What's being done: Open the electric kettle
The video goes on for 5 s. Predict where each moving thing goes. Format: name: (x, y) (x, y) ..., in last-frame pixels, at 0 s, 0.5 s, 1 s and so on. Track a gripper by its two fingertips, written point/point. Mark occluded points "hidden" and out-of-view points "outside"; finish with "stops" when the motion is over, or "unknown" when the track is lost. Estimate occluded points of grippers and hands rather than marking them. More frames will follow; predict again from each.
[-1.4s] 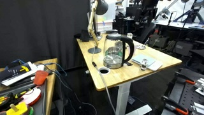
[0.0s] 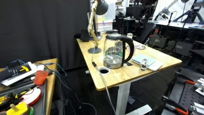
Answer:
black robot gripper: (138, 26)/(143, 27) (137, 27)/(141, 28) (136, 29)/(138, 30) (133, 31)/(135, 32) (130, 33)/(132, 34) (129, 35)/(131, 35) (131, 35)/(133, 35) (134, 33)/(135, 33) (133, 35)/(135, 35) (131, 36)/(132, 36) (129, 37)/(130, 37)

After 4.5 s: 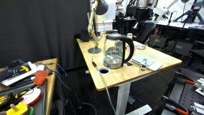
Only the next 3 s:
glass electric kettle with black handle: (117, 51) (117, 51) (116, 50) (115, 49) stops
black robot gripper: (131, 36)/(132, 36) (129, 37)/(130, 37) (128, 36)/(130, 36) (128, 34)/(130, 34) (129, 32)/(131, 32) (139, 31)/(140, 31) (148, 30)/(150, 30)

